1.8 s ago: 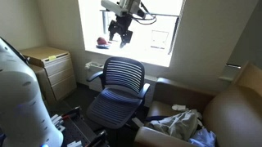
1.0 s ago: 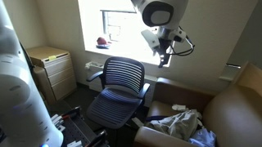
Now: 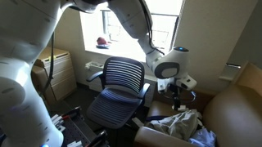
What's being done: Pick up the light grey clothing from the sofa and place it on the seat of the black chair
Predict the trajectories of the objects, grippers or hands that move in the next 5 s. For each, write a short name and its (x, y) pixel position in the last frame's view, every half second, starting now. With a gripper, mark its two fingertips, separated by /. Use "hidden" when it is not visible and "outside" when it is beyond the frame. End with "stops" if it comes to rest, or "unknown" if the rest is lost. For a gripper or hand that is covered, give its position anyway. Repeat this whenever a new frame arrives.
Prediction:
gripper: (176, 109)/(173, 99) (179, 110)/(178, 100) (173, 138)/(174, 127) (170, 127)/(171, 116) (162, 119)/(163, 109) (159, 123)/(160, 114) (159, 136)/(160, 126) (159, 136)/(160, 129) (166, 125)/(166, 122) (186, 90)/(186, 89) (177, 110)/(178, 104)

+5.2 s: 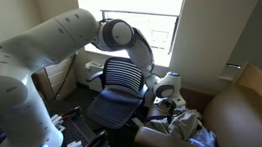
light grey clothing: (177, 125) (177, 125) (176, 125) (176, 123) (182, 104) (183, 77) (164, 55) (137, 53) (131, 77) (130, 89) (128, 86)
gripper: (170, 123)/(171, 116) (154, 132)/(156, 125) (154, 132)/(155, 129) (170, 114)/(170, 113) (186, 82)/(186, 82) (190, 47)/(190, 47) (162, 21)/(162, 21) (140, 19)/(140, 19) (130, 47)/(130, 47) (124, 66)/(124, 66) (116, 63)/(116, 63)

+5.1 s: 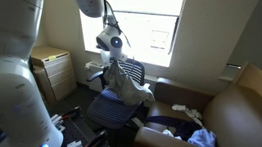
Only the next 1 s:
light grey clothing: (127, 85) (119, 90) (111, 96)
gripper: (115, 63)/(115, 63) (107, 68)/(107, 67) (109, 70)/(109, 68)

